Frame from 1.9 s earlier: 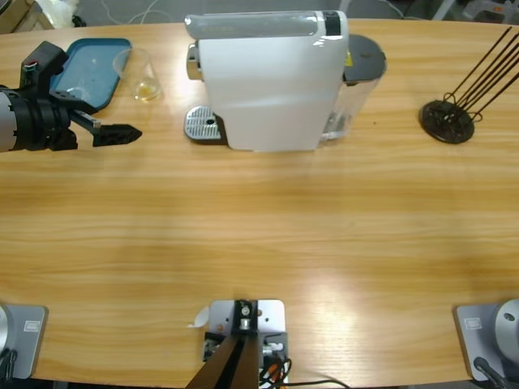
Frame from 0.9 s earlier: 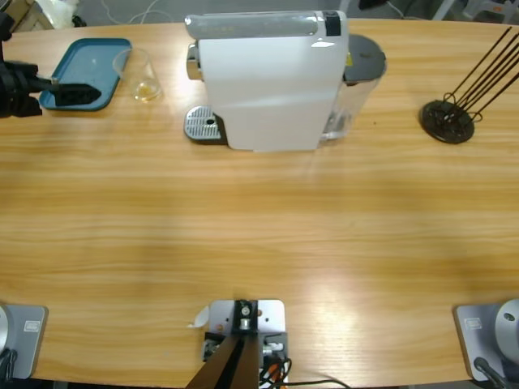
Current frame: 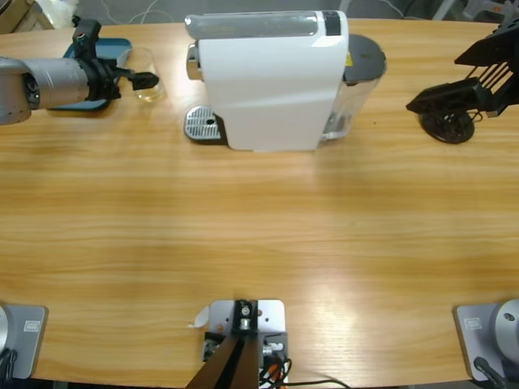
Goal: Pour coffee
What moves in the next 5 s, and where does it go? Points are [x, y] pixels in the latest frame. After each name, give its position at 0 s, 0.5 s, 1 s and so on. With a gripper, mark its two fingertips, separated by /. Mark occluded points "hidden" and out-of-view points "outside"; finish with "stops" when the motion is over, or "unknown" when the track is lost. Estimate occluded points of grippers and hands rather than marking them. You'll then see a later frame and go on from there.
clear glass cup: [141, 75] [142, 75] [142, 74] [142, 81] [151, 93] [172, 98] [186, 98] [187, 101] [189, 103] stops
robot's left gripper: [110, 73]/[148, 80] [114, 64]/[151, 70] [121, 59]/[149, 63] [130, 61]/[146, 64] [131, 63]/[147, 72] [162, 81]/[176, 91] [176, 77]/[197, 94] [174, 79]/[204, 104] [150, 93]/[180, 121] [94, 92]/[133, 105] [128, 83]/[165, 95]
robot's right gripper: [429, 101]/[475, 58] [426, 99]/[472, 56] [429, 95]/[476, 51] [434, 95]/[482, 51] [444, 103]/[492, 58] stops

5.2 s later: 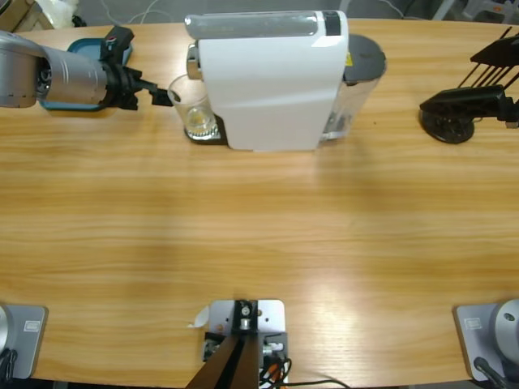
robot's left gripper: [133, 86]/[170, 98] [128, 88]/[165, 100] [18, 77]/[66, 95] [22, 70]/[68, 92] [24, 67]/[70, 89] [25, 67]/[71, 89] [25, 66]/[71, 89] [25, 66]/[71, 89] [31, 67]/[76, 91] [35, 57]/[81, 84] [41, 89]/[84, 123]
robot's right gripper: [445, 102]/[494, 57] [446, 99]/[494, 53] outside [358, 7]/[358, 7] outside outside [342, 2]/[342, 2] [340, 8]/[340, 8] outside [411, 133]/[434, 107] [407, 158]/[428, 134]

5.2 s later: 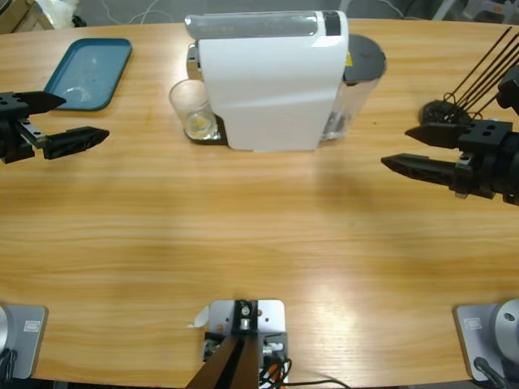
robot's left gripper: [44, 100]/[85, 134] [59, 111]/[93, 148] [62, 114]/[96, 152] [67, 117]/[100, 157] [72, 120]/[104, 159] [79, 124]/[110, 164] [80, 125]/[111, 165] [83, 126]/[113, 167] [84, 128]/[114, 168] [88, 131]/[118, 172] [88, 131]/[118, 172]

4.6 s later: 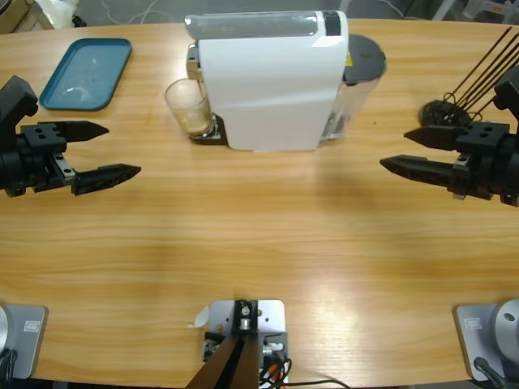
clear glass cup: [190, 107] [190, 107] [190, 107] [190, 107] [190, 107] [190, 107] [192, 107] [178, 101] [126, 76] [64, 39] [69, 58]
robot's left gripper: [88, 131]/[118, 172] [90, 131]/[120, 172] [117, 109]/[148, 143] [148, 103]/[176, 130] [166, 92]/[192, 115] [177, 92]/[195, 108] [182, 94]/[197, 107] [169, 93]/[184, 107] [104, 60]/[124, 69] [39, 29]/[62, 30] [50, 64]/[72, 64]

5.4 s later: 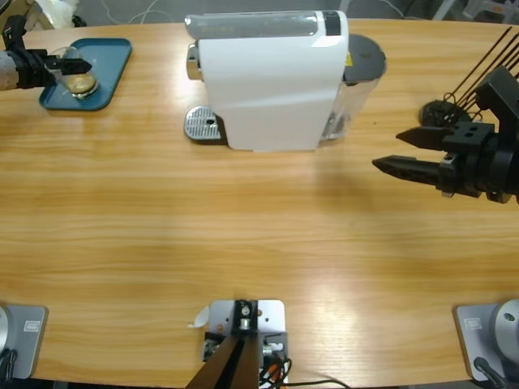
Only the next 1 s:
robot's left gripper: [47, 68]/[81, 67] [9, 44]/[48, 44] [70, 61]/[103, 93]
robot's right gripper: [396, 162]/[417, 139] [389, 170]/[421, 134] [391, 168]/[430, 128]

